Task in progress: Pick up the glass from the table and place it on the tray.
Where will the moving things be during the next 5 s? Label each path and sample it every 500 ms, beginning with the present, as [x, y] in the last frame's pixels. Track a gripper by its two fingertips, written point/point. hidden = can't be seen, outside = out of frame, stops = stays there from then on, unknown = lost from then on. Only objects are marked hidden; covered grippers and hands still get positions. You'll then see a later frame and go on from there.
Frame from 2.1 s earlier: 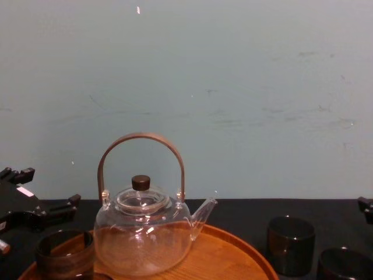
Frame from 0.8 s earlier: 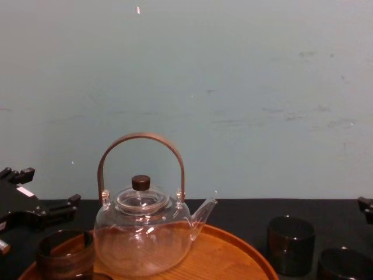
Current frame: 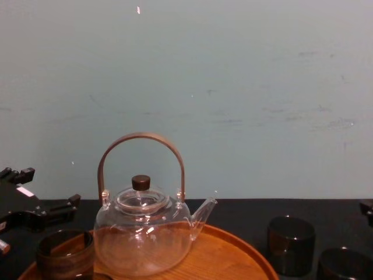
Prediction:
dark tinted glass: [346, 269] [346, 269] [346, 269] [346, 269] [346, 269] [346, 269] [346, 269] [346, 269] [346, 268] [346, 268] [331, 266]
right gripper: [363, 206]/[372, 185] [369, 221]/[372, 198] [365, 259]/[372, 232] outside outside outside [330, 279]/[366, 260] [321, 278]/[357, 254] [319, 277]/[353, 251] [319, 276]/[353, 252] [303, 275]/[336, 248]

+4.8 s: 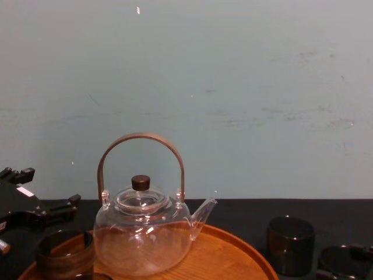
dark tinted glass: [346, 268] [307, 263] [267, 263] [224, 268] [203, 272] [198, 276] stops
right gripper: [319, 276]/[353, 252] [277, 274]/[311, 242] [237, 275]/[270, 240] [198, 278]/[230, 251] [179, 279]/[209, 261] [173, 279]/[201, 272] [173, 276]/[204, 262] [178, 269]/[214, 239] [194, 254]/[234, 212] [253, 218]/[292, 184] [311, 234]/[350, 207]

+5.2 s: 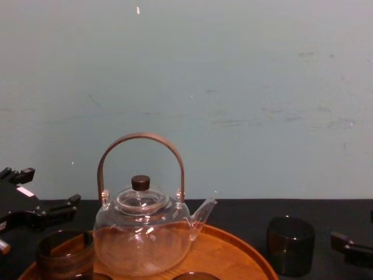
dark tinted glass: [291, 246] [291, 246] [291, 246] [291, 246] [291, 246] [291, 246] [290, 246] [290, 246] [290, 246] [289, 237] [277, 224]
right gripper: [334, 240]/[372, 216] [315, 243]/[354, 220] [294, 243]/[332, 222] [282, 241]/[319, 220] [273, 239]/[308, 219] [266, 242]/[298, 223] [264, 242]/[296, 223] [264, 242]/[296, 224] [265, 242]/[295, 224] [265, 233]/[295, 216] [254, 220]/[285, 200]

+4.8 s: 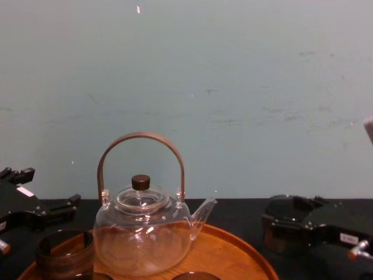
dark tinted glass: [288, 225] [261, 221] [235, 233] [233, 238] [232, 241] [231, 247] [229, 253] [228, 256] stops
right gripper: [265, 221]/[295, 203] [238, 219]/[268, 196] [212, 232]/[242, 206] [209, 237]/[239, 211] [209, 240]/[238, 215] [207, 247]/[237, 221] [204, 254]/[234, 228] [204, 258]/[233, 231] [204, 258]/[235, 230] [205, 252]/[238, 224] [216, 234]/[251, 205]

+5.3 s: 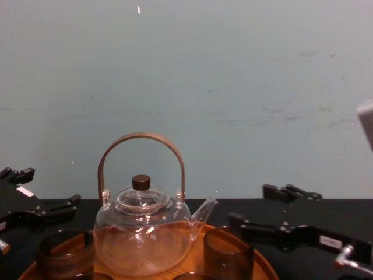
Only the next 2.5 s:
right gripper: [231, 220]/[266, 191] [295, 217]/[332, 194] [316, 228]/[354, 206] [317, 235]/[355, 213] stops

